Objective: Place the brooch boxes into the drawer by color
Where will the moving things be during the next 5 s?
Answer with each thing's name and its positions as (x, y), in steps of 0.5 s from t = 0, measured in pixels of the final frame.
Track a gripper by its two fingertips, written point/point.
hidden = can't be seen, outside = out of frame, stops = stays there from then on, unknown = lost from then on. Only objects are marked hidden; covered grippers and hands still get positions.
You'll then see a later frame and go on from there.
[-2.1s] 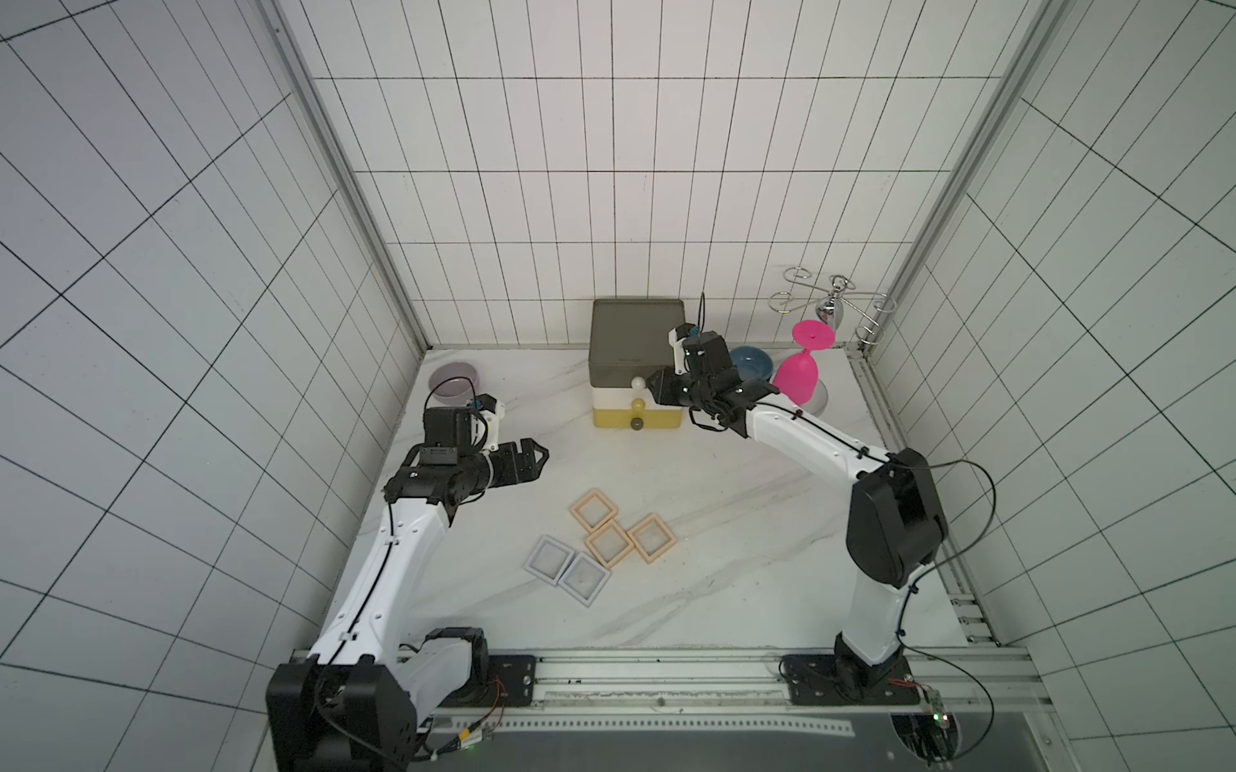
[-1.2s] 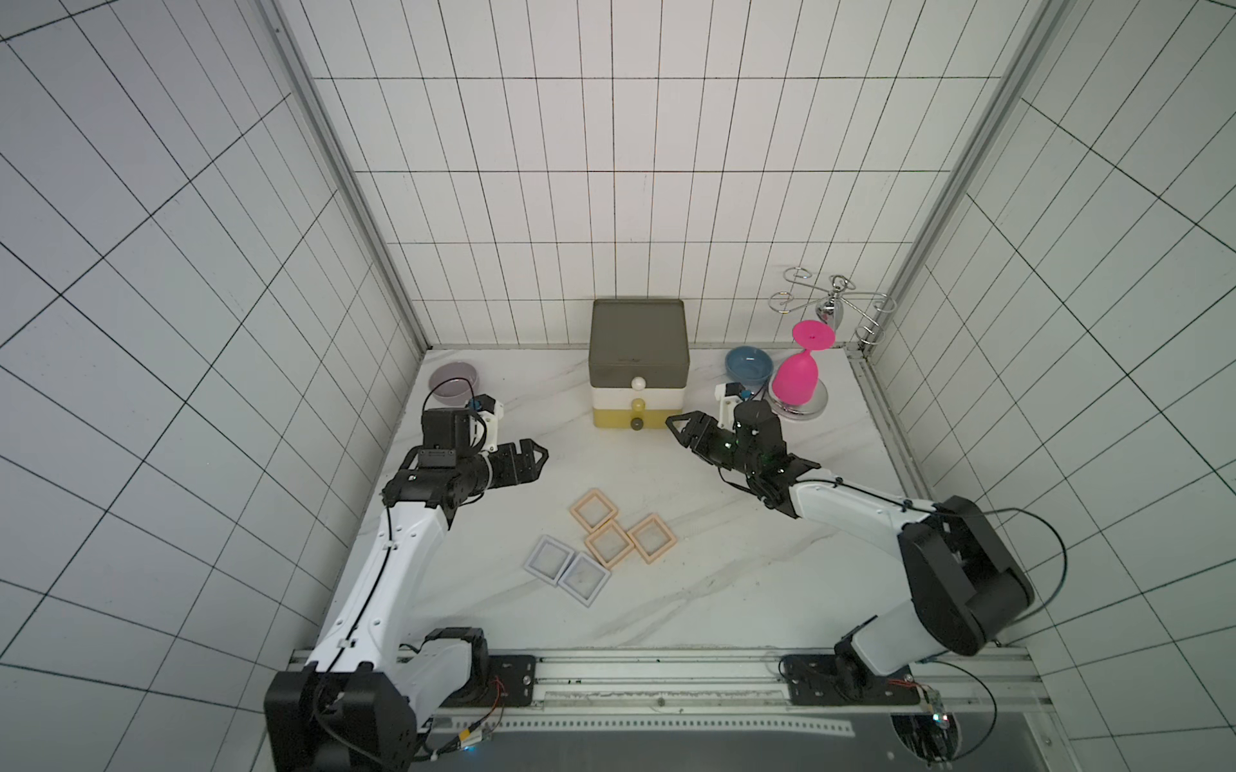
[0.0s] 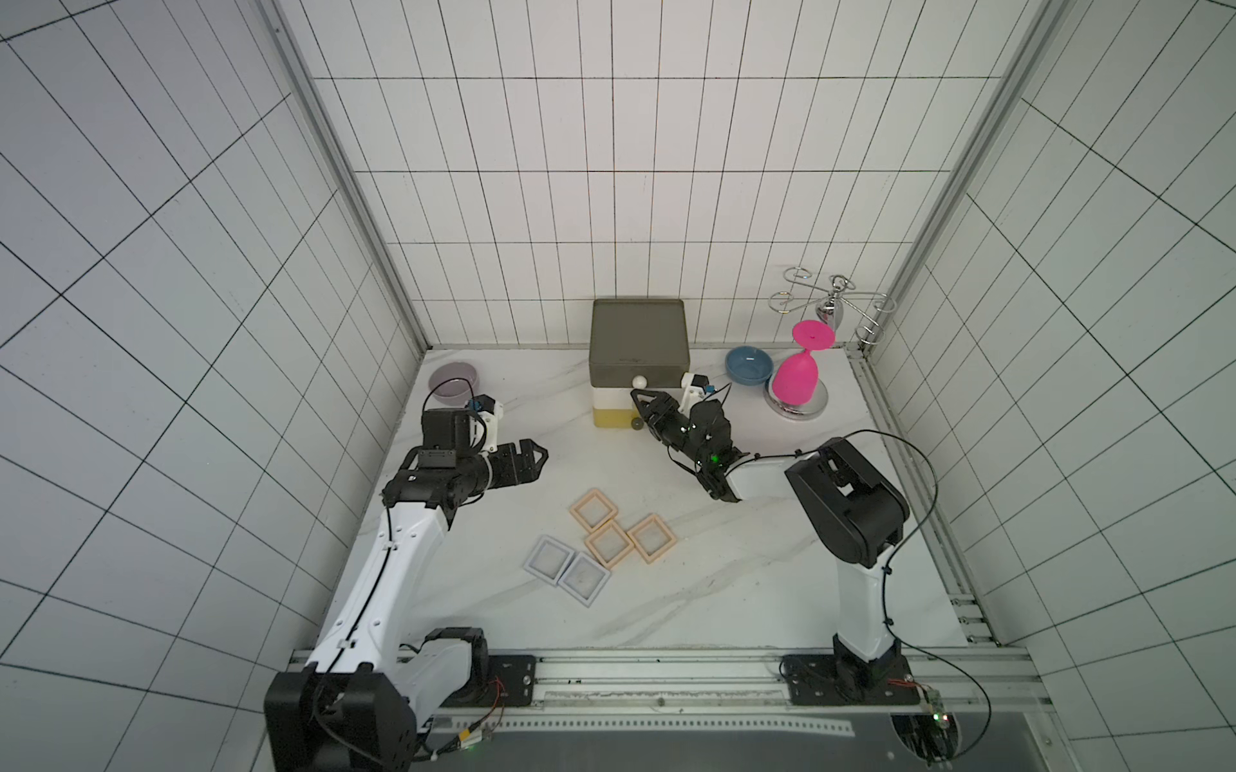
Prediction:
robot's right gripper: (635, 390)/(642, 402) (643, 403)/(649, 417) (642, 407)/(647, 421) (633, 397)/(638, 411) (632, 398)/(637, 410) (633, 400)/(636, 407) (635, 423)/(637, 431) (633, 437)/(636, 445) (633, 443)/(636, 450) (628, 447)/(633, 462) (637, 447)/(646, 464)

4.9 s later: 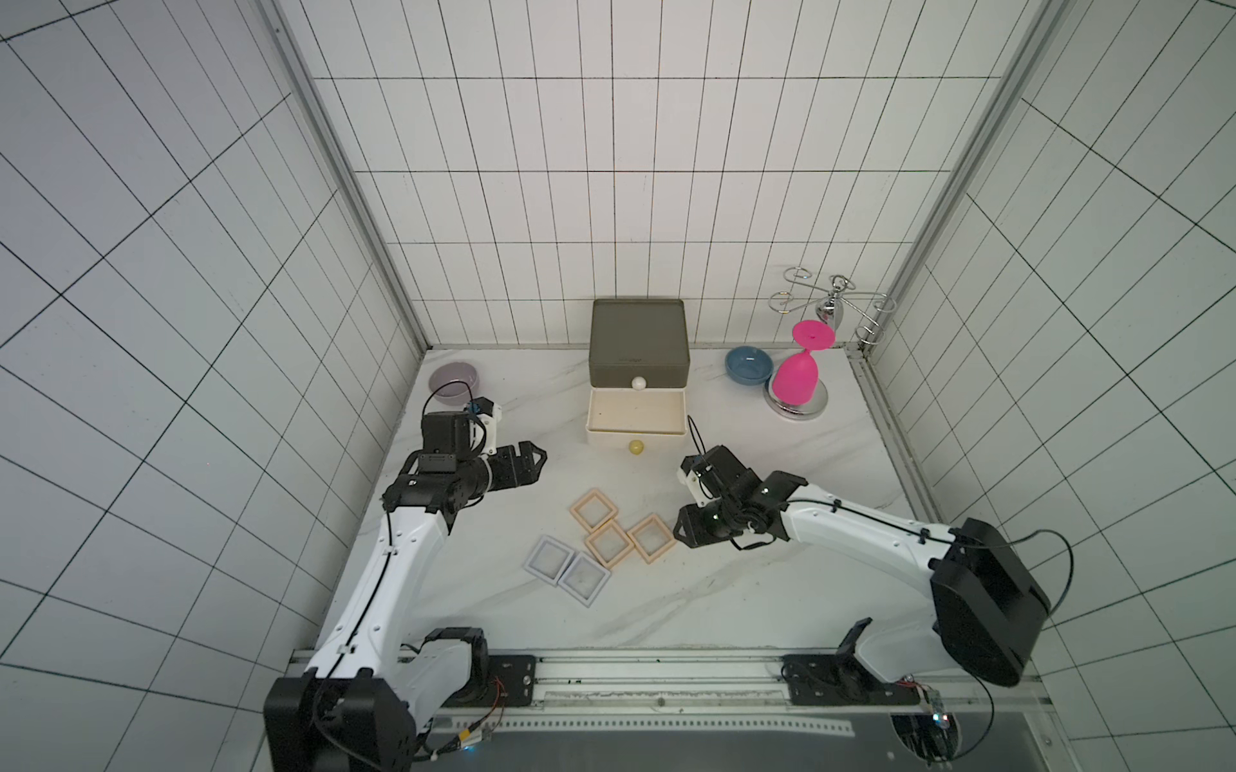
orange square brooch box: (653, 537) (653, 537) (653, 537) (653, 537) (653, 537) (651, 533) (651, 531) (657, 454) (661, 405) stops
robot's right gripper: (636, 449)/(643, 466) (660, 472)/(681, 480) (676, 538)/(692, 535) (665, 534)/(678, 529) (659, 534)/(671, 529) (662, 536)/(671, 532) (666, 534)/(670, 532) (663, 474)/(667, 472) (673, 415)/(677, 414) stops

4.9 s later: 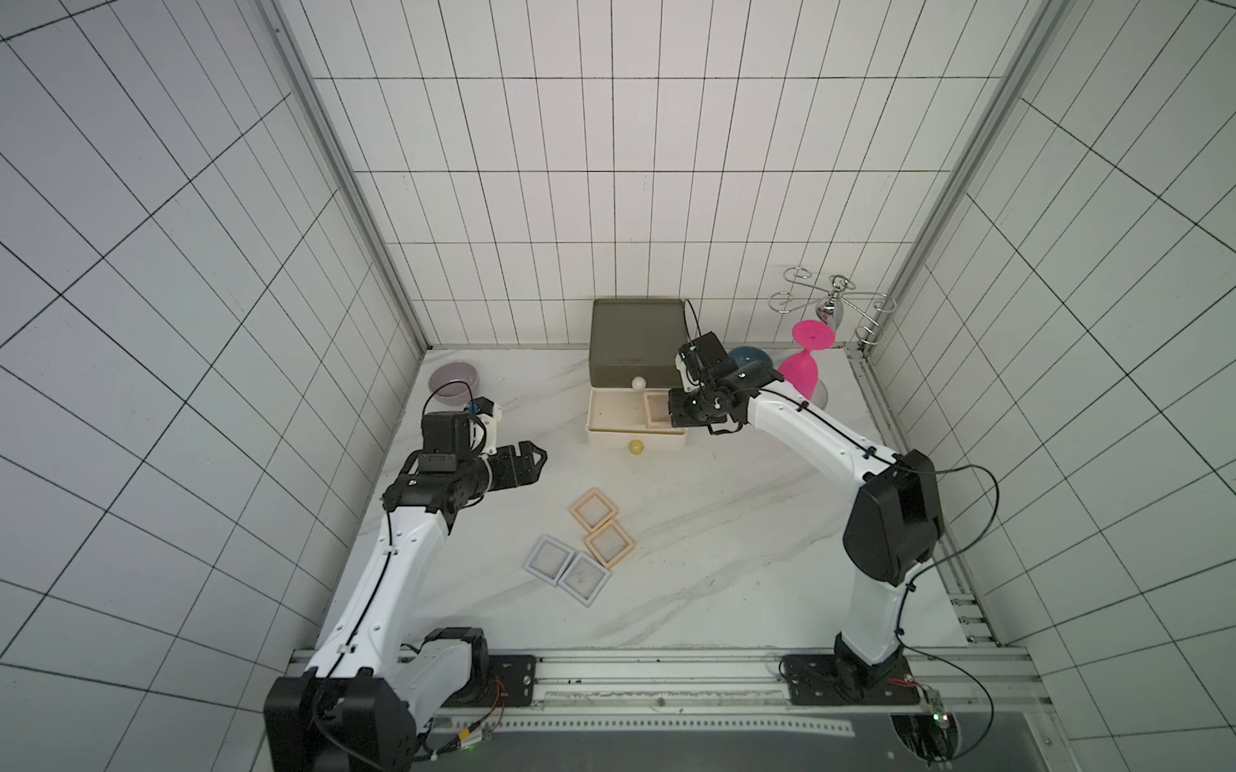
orange square brooch box: (608, 544) (608, 544) (608, 544) (608, 544) (608, 544) (608, 544) (609, 544) (609, 537) (605, 498) (630, 400) (630, 409)
robot's right gripper: (676, 414)/(680, 414) (678, 415)/(682, 415) (676, 408)/(687, 408) (649, 459)/(670, 451) (624, 538)/(637, 527) (614, 539)/(623, 531) (617, 536)/(624, 529) (620, 533)/(623, 531) (616, 483)/(619, 480) (645, 397)/(648, 396) (643, 409)/(646, 408)

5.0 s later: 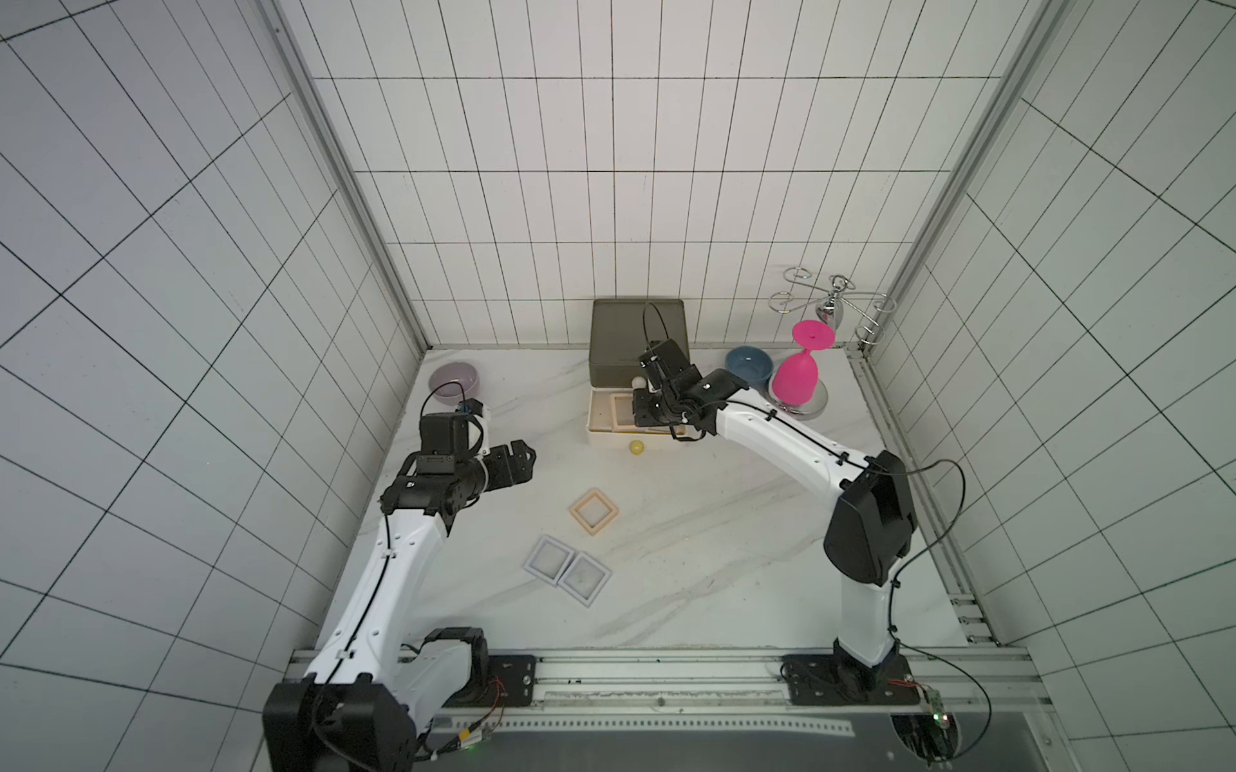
orange square brooch box: (593, 510) (593, 510) (593, 510) (593, 510) (593, 510) (595, 513) (601, 519) (599, 519) (618, 452) (638, 398) (658, 401)
robot's right gripper: (643, 409)/(646, 408) (637, 406)/(640, 406) (634, 412)/(643, 412) (633, 401)/(647, 401) (603, 486)/(618, 477) (600, 508)/(613, 496) (606, 513)/(615, 502) (610, 509)/(612, 506) (601, 478)/(605, 475) (663, 393)/(667, 392) (672, 402)/(676, 402)

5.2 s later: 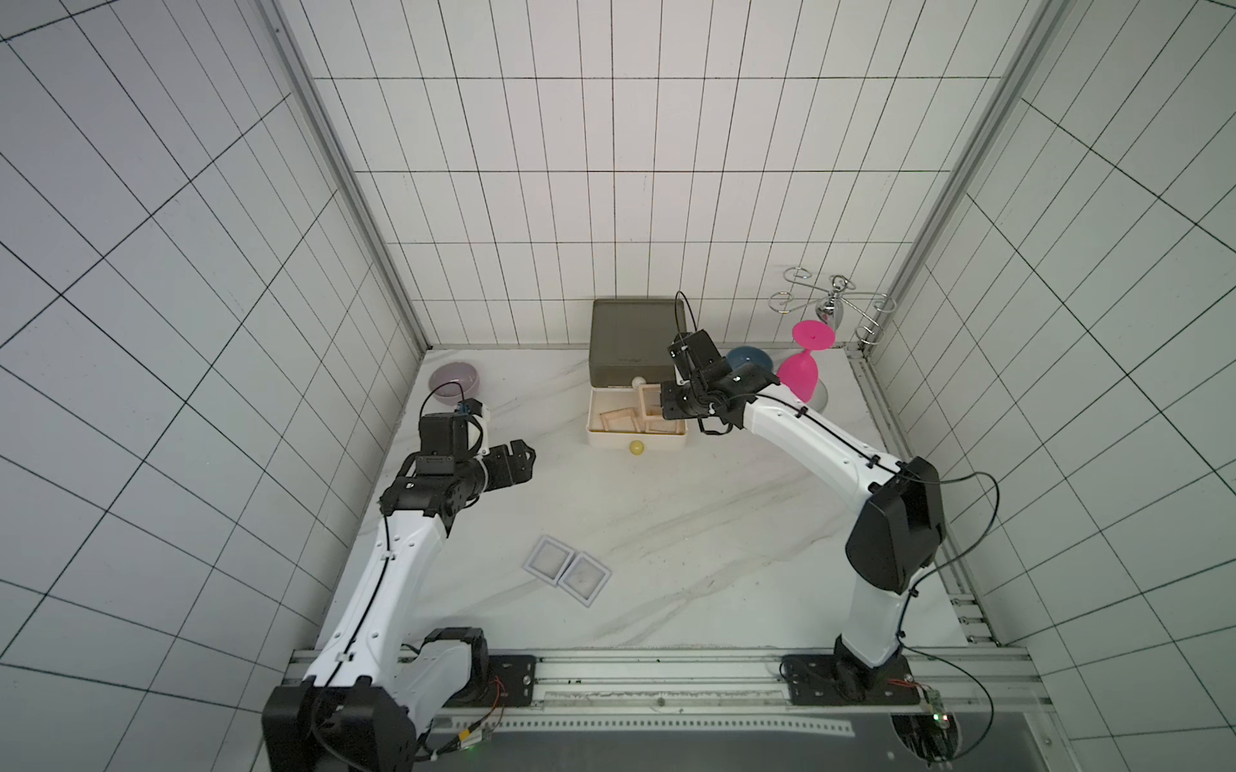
robot's right gripper: (672, 401)/(676, 400) (673, 410)/(677, 409) (670, 408)/(680, 407) (687, 431)/(688, 431) (676, 449)/(678, 449) (670, 423)/(671, 423) (675, 401)/(676, 402) (678, 431)/(679, 431) (674, 423)/(675, 424) (670, 405)/(670, 405) (675, 413)/(684, 422)

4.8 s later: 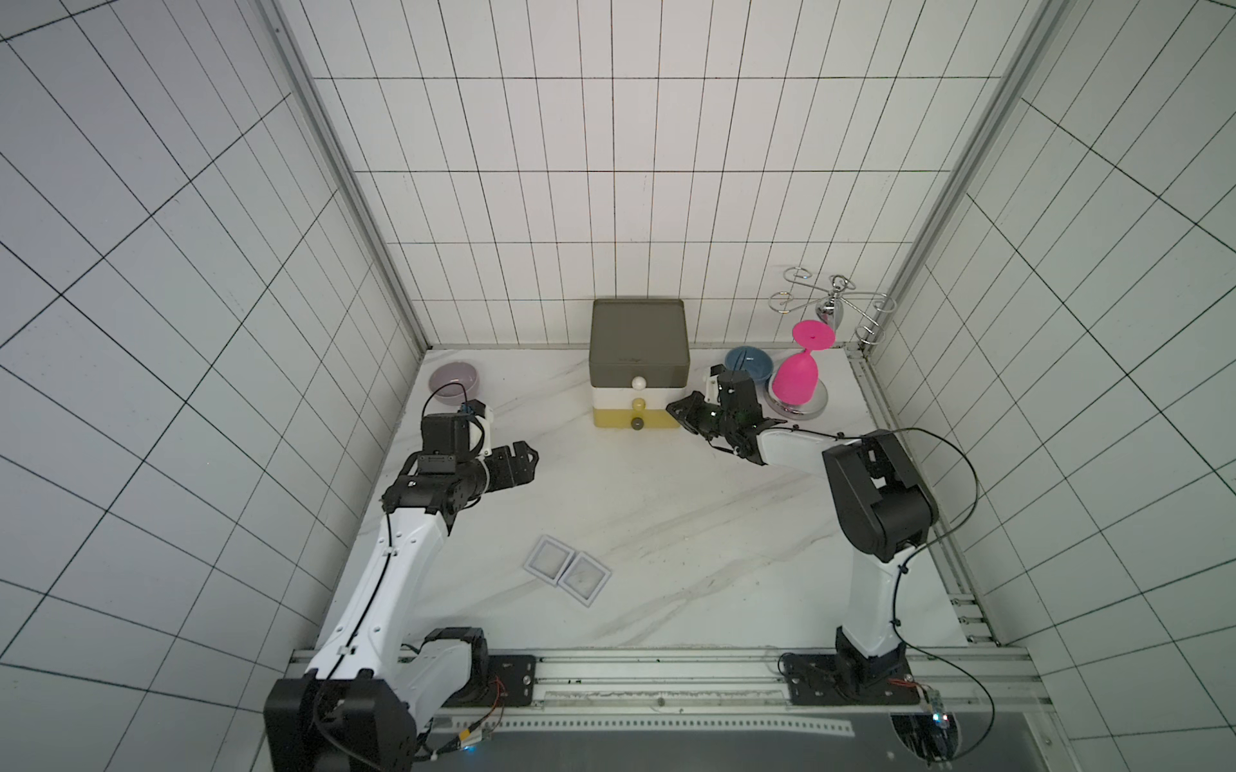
yellow drawer with grey knob: (637, 415) (637, 415) (637, 415) (637, 415) (637, 415) (637, 417) (636, 420) (635, 429) (635, 437) stops
robot's right gripper: (669, 406)/(671, 409) (658, 419)/(668, 429) (644, 424)/(652, 436) (637, 419)/(643, 432) (635, 416)/(641, 429) (633, 417)/(636, 426) (633, 419)/(636, 427) (630, 445)/(634, 453) (632, 462)/(636, 470) stops

